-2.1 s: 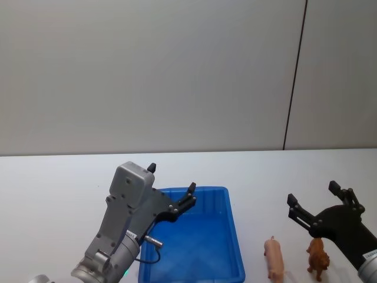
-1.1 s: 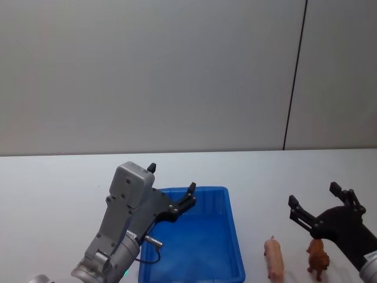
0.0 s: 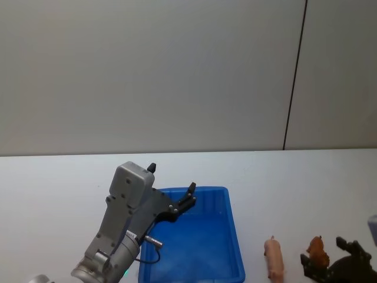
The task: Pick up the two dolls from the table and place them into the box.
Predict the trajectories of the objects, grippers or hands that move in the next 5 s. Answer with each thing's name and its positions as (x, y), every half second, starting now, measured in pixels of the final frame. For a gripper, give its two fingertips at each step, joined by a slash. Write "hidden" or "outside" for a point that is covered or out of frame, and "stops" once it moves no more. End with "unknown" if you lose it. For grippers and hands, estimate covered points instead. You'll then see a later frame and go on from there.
brown toy lion: (318, 258) (318, 258) (316, 249) (305, 222) (263, 203) (196, 229) (188, 233) stops
robot's right gripper: (302, 259)/(336, 242) (302, 267)/(330, 254) (310, 258)/(325, 251) (299, 229)/(314, 221) (261, 206)/(275, 196) (215, 213)/(233, 197) (208, 223)/(236, 198) (233, 233)/(262, 209) (253, 254)/(283, 232) (261, 271)/(291, 252) (268, 272)/(286, 262)

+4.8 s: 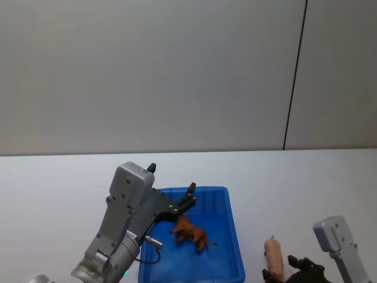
pink toy pig: (274, 261) (274, 251) (269, 216) (231, 212) (203, 246) (194, 269) stops
robot's left gripper: (153, 166)/(191, 185) (153, 166)/(191, 185) (153, 166)/(191, 185) (153, 166)/(191, 185) (153, 166)/(191, 185) (153, 166)/(191, 185) (151, 168)/(189, 187) (124, 191)/(163, 208) (89, 234)/(129, 247) (74, 255)/(114, 267) (75, 265)/(115, 275)
robot's right gripper: (264, 273)/(288, 260) (274, 263)/(285, 258) (268, 227)/(279, 221) (233, 208)/(243, 201) (204, 211)/(225, 196) (223, 216)/(252, 193) (246, 224)/(274, 200) (252, 226)/(281, 202) stops

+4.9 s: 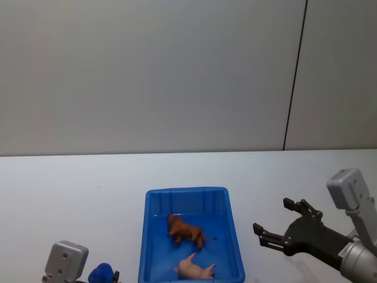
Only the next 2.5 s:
small blue toy: (101, 275) (101, 275) (100, 274) (109, 248) (148, 209) (162, 277)
robot's left gripper: (75, 264)/(114, 275) (79, 267)/(114, 276) (92, 266)/(109, 270) (104, 240)/(113, 243) (145, 199)/(155, 204) (181, 176)/(207, 193)

